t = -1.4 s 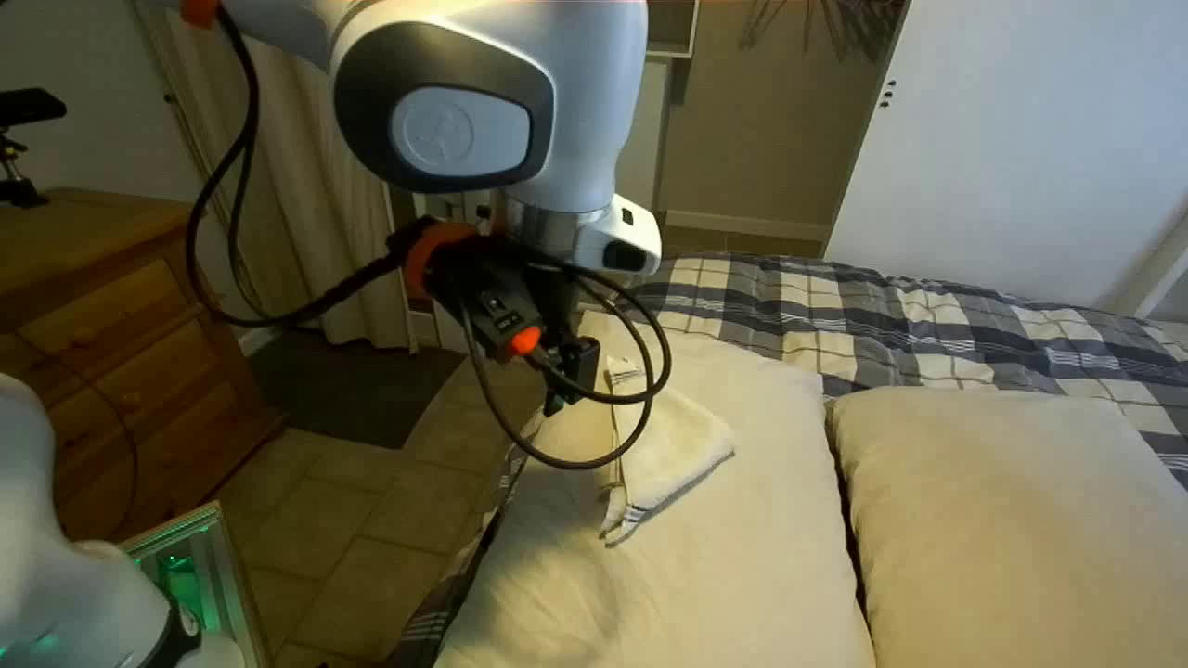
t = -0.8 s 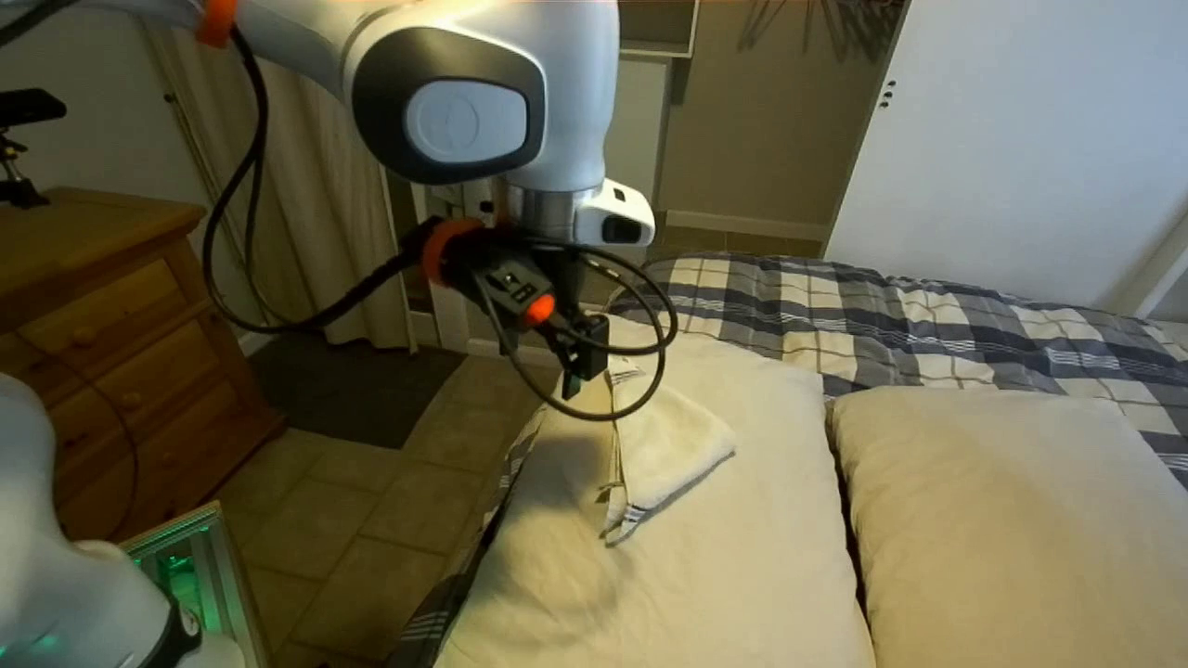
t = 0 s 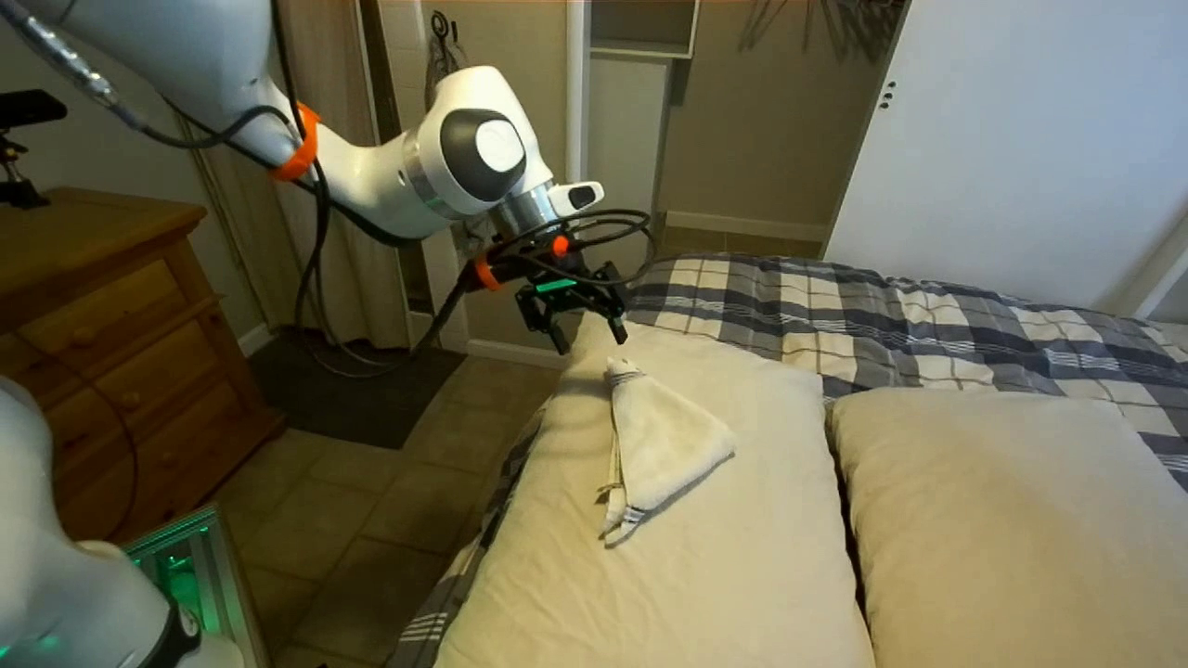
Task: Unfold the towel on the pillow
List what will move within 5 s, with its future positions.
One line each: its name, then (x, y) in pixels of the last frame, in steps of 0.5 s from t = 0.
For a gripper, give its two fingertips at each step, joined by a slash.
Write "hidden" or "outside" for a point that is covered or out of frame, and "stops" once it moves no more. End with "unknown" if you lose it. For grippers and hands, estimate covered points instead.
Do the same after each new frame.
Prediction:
white towel with dark stripes: (659, 447) (659, 447) (659, 447) (659, 448) (661, 449) (662, 450) (663, 455) (665, 463) (666, 470) (666, 471) (676, 491)
gripper: (623, 340)/(571, 350) (634, 355)/(597, 362) (637, 354)/(597, 358) (632, 363)/(597, 366) (626, 373)/(615, 374) (635, 380)/(633, 380) (668, 390)/(666, 390) (709, 422)/(707, 421) (717, 436)/(715, 436) (717, 437)/(715, 436) (761, 491)/(759, 490)

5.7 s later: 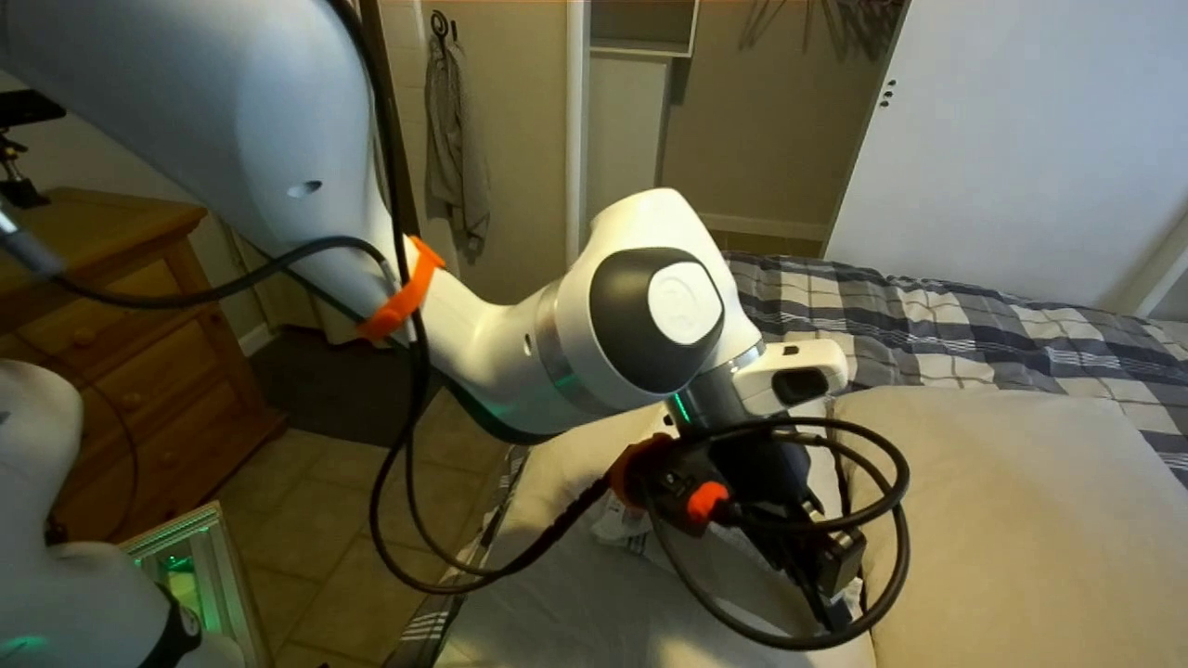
white towel with dark stripes: (715, 536) (723, 569) (723, 574) stops
gripper: (840, 620)/(837, 618) outside outside/(902, 663) (891, 642)/(812, 582) (725, 570)/(678, 513) (664, 573)/(626, 516) (652, 580)/(615, 522) (641, 580)/(619, 544) (647, 587)/(615, 536) (637, 575)/(625, 555) (644, 580)/(622, 545)

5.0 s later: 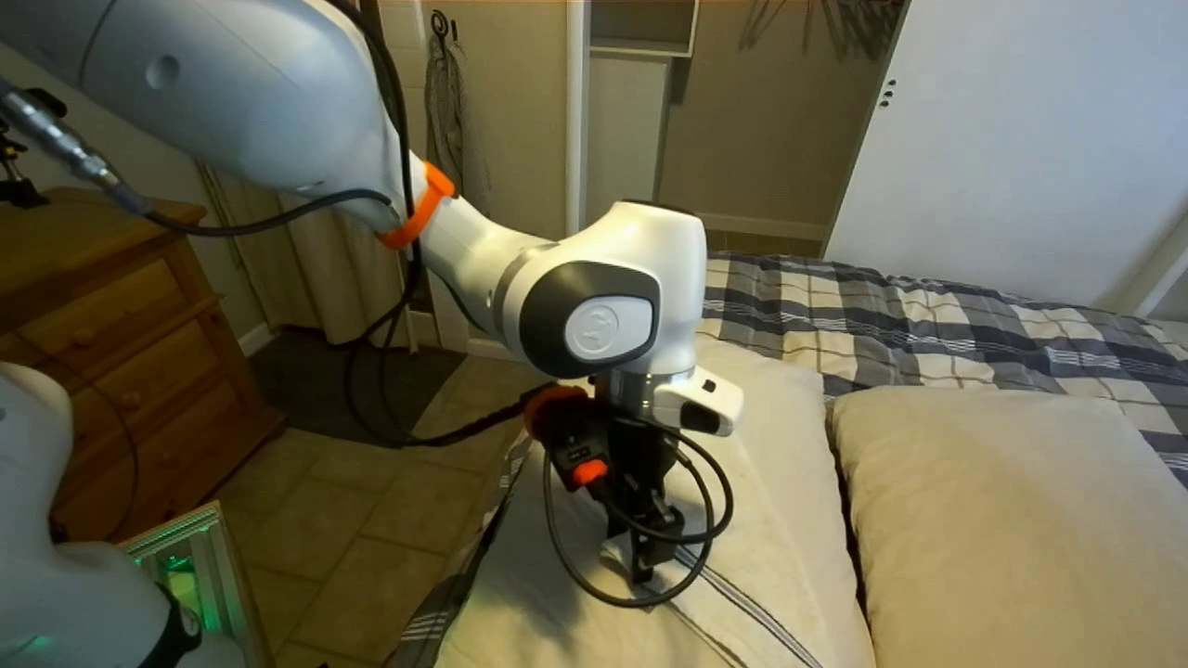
white towel with dark stripes: (722, 579) (722, 579) (722, 579) (723, 578) (725, 576) (728, 573) (734, 567) (748, 559) (763, 553) (771, 553) (774, 553)
gripper: (644, 580)/(622, 545) (659, 577)/(625, 525) (657, 569)/(632, 529) (653, 548)/(648, 540) (666, 536)/(662, 530) (678, 526)/(676, 522) (724, 527)/(721, 523) (811, 518)/(807, 515) (876, 537)/(870, 531) (907, 537)/(879, 505) (906, 532)/(861, 479)

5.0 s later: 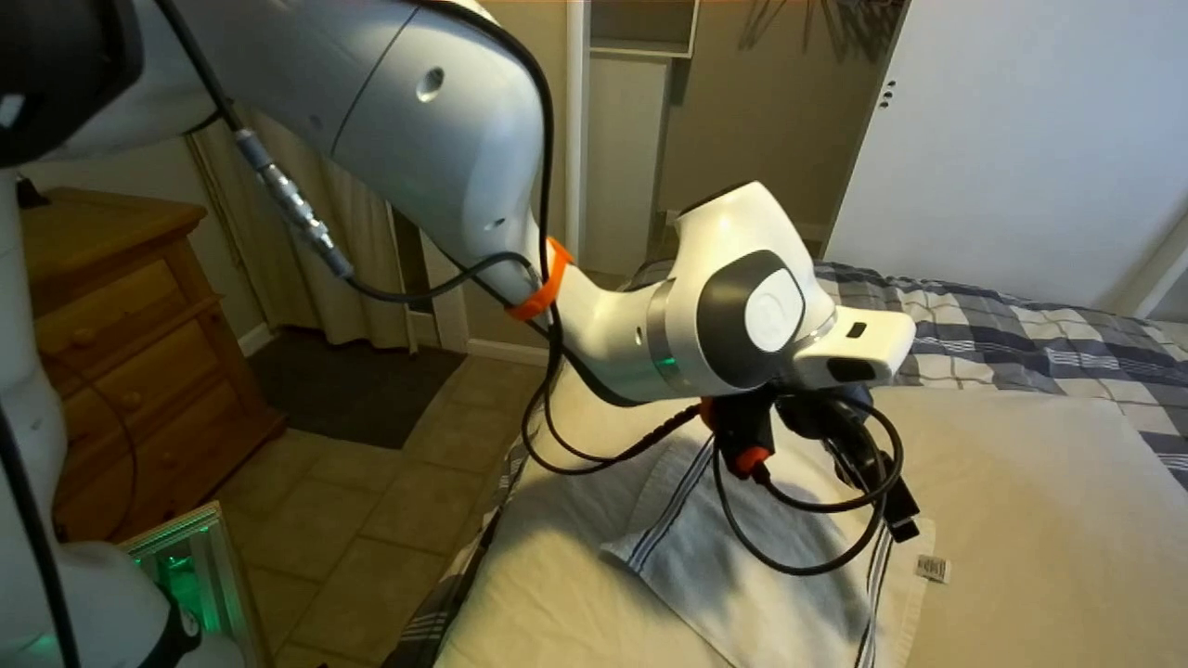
white towel with dark stripes: (774, 553) (774, 553) (774, 553) (774, 553) (774, 553) (774, 553) (774, 553) (758, 551) (740, 547) (724, 543) (720, 542)
gripper: (906, 532)/(861, 479) (815, 538)/(772, 486) (708, 537)/(667, 478) (656, 566)/(619, 502) (641, 568)/(615, 520) (635, 567)/(618, 535) (621, 559)/(619, 555) (591, 555)/(589, 551) (562, 546)/(560, 542) (543, 541)/(537, 531) (581, 514)/(550, 475)

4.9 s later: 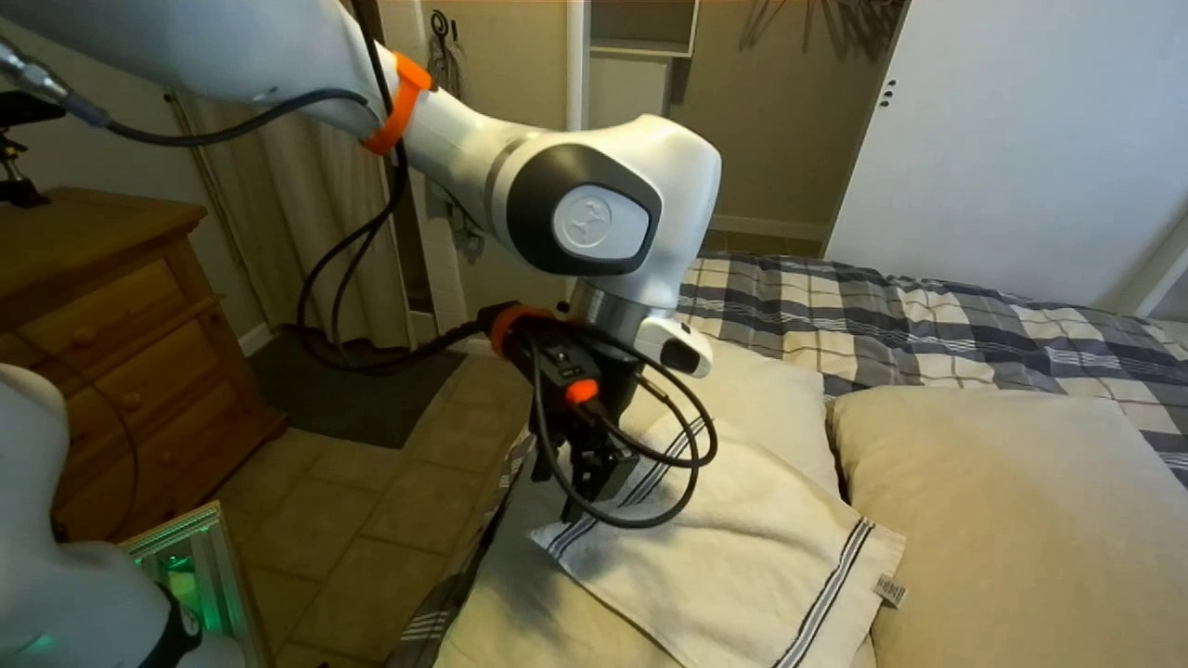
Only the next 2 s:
gripper: (573, 522)/(545, 486) (661, 456)/(610, 410) (701, 409)/(652, 369) (762, 351)/(710, 314) (770, 329)/(718, 292)

